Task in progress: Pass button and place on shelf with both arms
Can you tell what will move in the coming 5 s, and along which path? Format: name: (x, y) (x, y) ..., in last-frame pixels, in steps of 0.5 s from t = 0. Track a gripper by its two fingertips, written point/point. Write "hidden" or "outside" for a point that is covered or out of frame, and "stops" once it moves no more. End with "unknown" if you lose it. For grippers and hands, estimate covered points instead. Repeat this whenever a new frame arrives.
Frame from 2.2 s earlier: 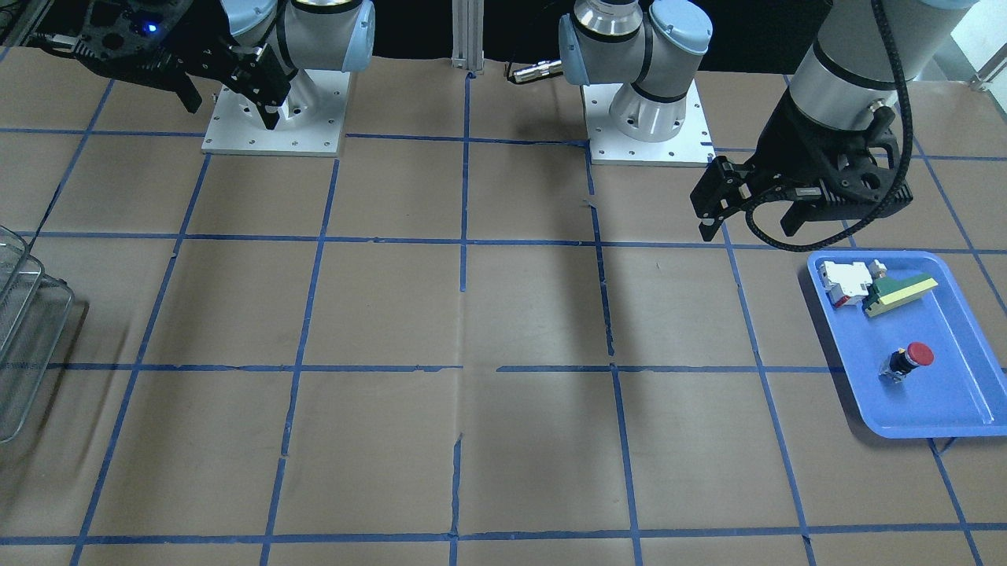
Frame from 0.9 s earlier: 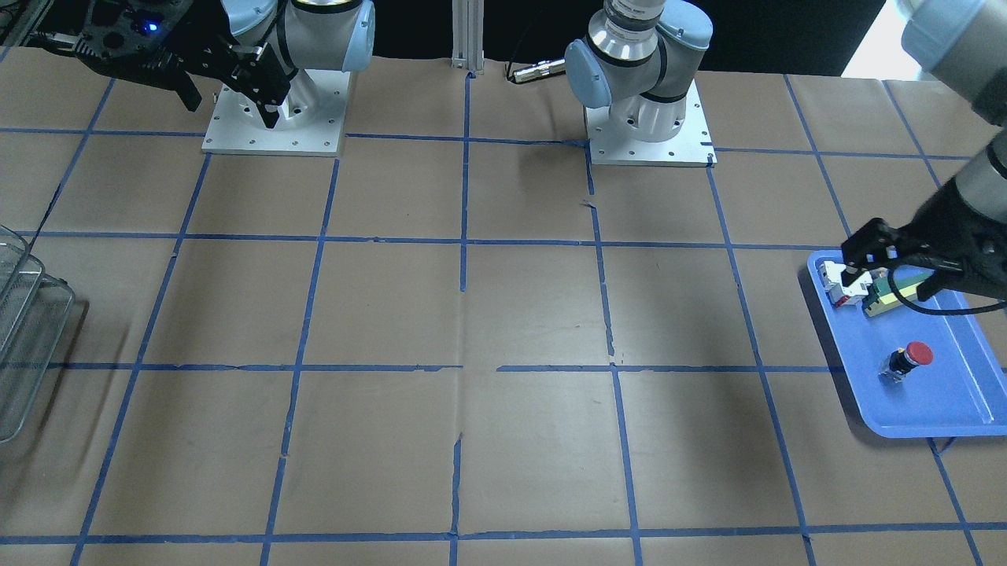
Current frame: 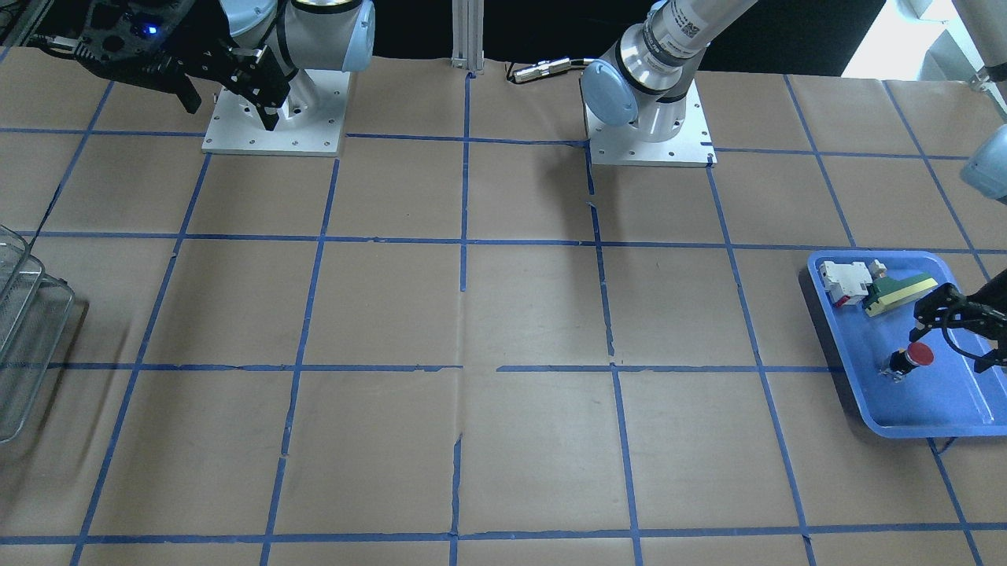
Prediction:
red push button: (908, 360) (908, 360) (908, 360) (908, 360) (908, 360) (908, 360) (902, 348) (895, 331) (845, 307) (741, 273) (636, 238)
robot's left gripper: (974, 365)/(914, 337) (937, 374)/(884, 341) (927, 368)/(879, 339) (934, 367)/(895, 345) (939, 369)/(901, 348) (932, 366)/(895, 346) (925, 366)/(896, 350) (920, 350)/(895, 336) (874, 308)/(851, 294) (756, 268)/(739, 251) (640, 242)/(632, 222)
robot's right gripper: (270, 127)/(199, 111) (269, 143)/(200, 126) (269, 173)/(210, 148) (316, 198)/(287, 161) (320, 204)/(311, 157) (328, 197)/(333, 140) (333, 197)/(342, 138) (339, 201)/(347, 141) (341, 205)/(348, 146) (329, 210)/(340, 149) (302, 217)/(323, 153)

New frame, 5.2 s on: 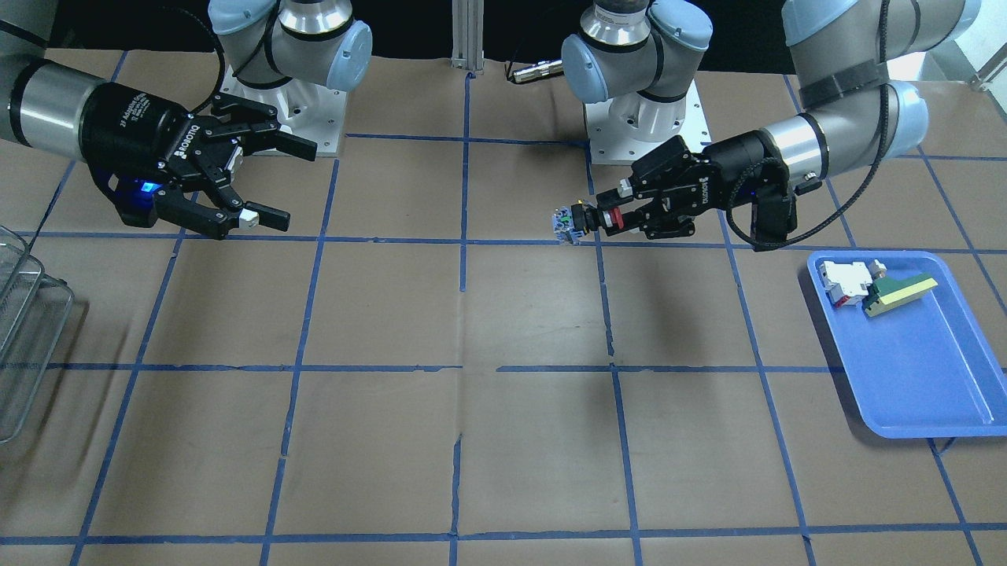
red push button: (587, 222) (549, 200) (511, 178) (490, 164) stops
robot's left gripper: (600, 226)/(594, 203) (533, 187)/(530, 161) (520, 184)/(519, 158) (504, 174)/(502, 147) stops
robot's right gripper: (292, 219)/(317, 154) (303, 221)/(331, 154) (338, 218)/(361, 154) (375, 216)/(395, 153) (403, 207)/(419, 146) (430, 200)/(444, 138) (437, 199)/(449, 138) (444, 197)/(456, 135) (457, 190)/(466, 128) (461, 183)/(469, 121) (459, 170)/(466, 109)

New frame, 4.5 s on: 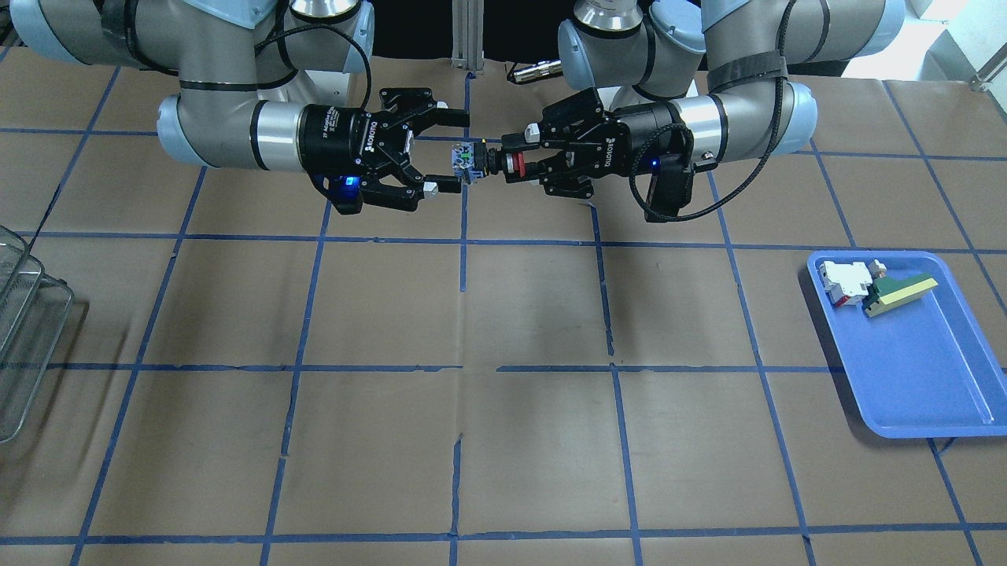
red push button: (488, 160) (488, 159) (488, 158) (488, 157) (488, 156) (488, 154) (490, 151) (491, 150) (491, 152) (462, 159) (428, 168)
robot's left gripper: (502, 172)/(500, 146) (502, 170)/(500, 143) (502, 171)/(500, 144) (502, 170)/(500, 143) (502, 170)/(500, 143) (502, 170)/(500, 143) (502, 170)/(500, 143) (502, 170)/(500, 143) (502, 172)/(500, 145) (508, 181)/(504, 137) (536, 202)/(526, 148)
robot's right gripper: (461, 182)/(469, 121) (459, 170)/(466, 109) (457, 171)/(464, 110) (459, 168)/(466, 108) (461, 167)/(467, 107) (465, 163)/(470, 111) (472, 151)/(475, 123) (470, 152)/(473, 124) (468, 153)/(471, 125) (468, 153)/(471, 125) (439, 160)/(442, 134)

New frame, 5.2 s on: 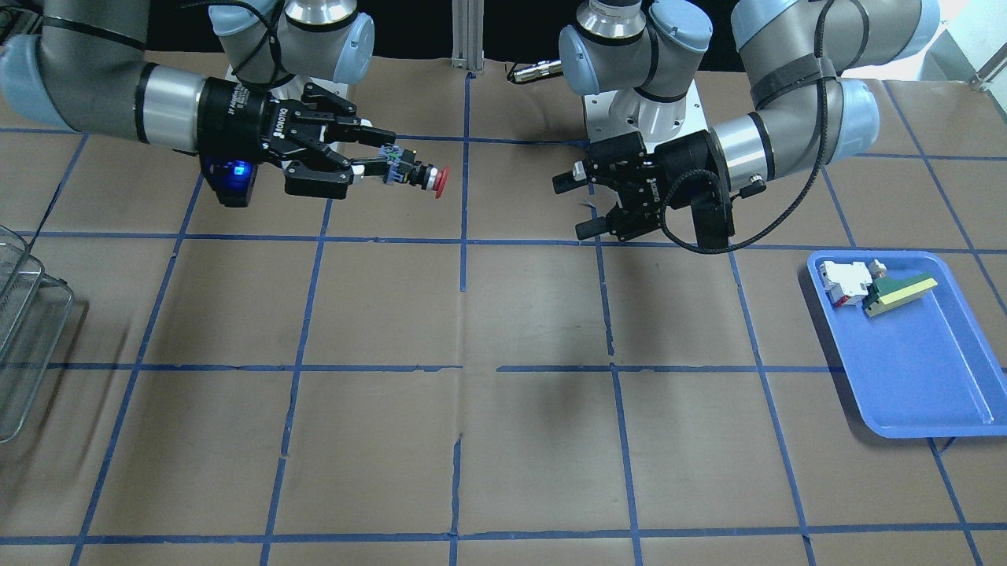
red push button: (412, 171) (282, 181) (151, 190) (33, 198) hidden hidden hidden hidden hidden hidden hidden
robot's left gripper: (574, 232)/(553, 190) (647, 275)/(608, 256) (721, 279)/(669, 271) (770, 264)/(706, 261) (762, 228)/(690, 227) (748, 213)/(677, 214) (761, 211)/(689, 215) (759, 213)/(688, 217) stops
robot's right gripper: (392, 168)/(394, 143) (297, 159)/(290, 143) (174, 167)/(149, 159) (21, 171)/outside outside outside outside outside outside outside (56, 159)/outside

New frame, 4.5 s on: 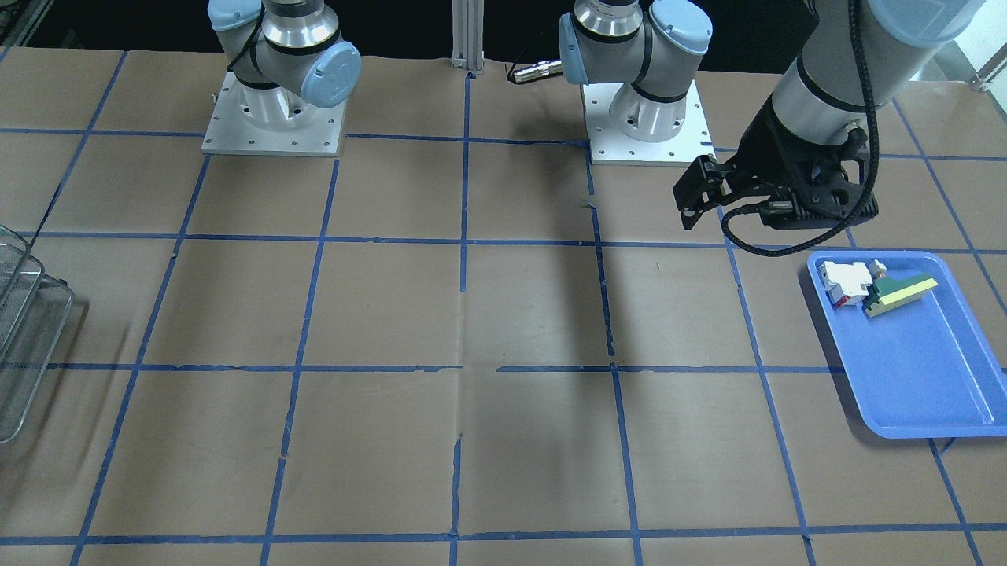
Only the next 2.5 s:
robot's right gripper: outside (59, 159)/outside (229, 158)/(152, 144) (282, 152)/(209, 142) (274, 152)/(201, 141) (274, 150)/(201, 140)

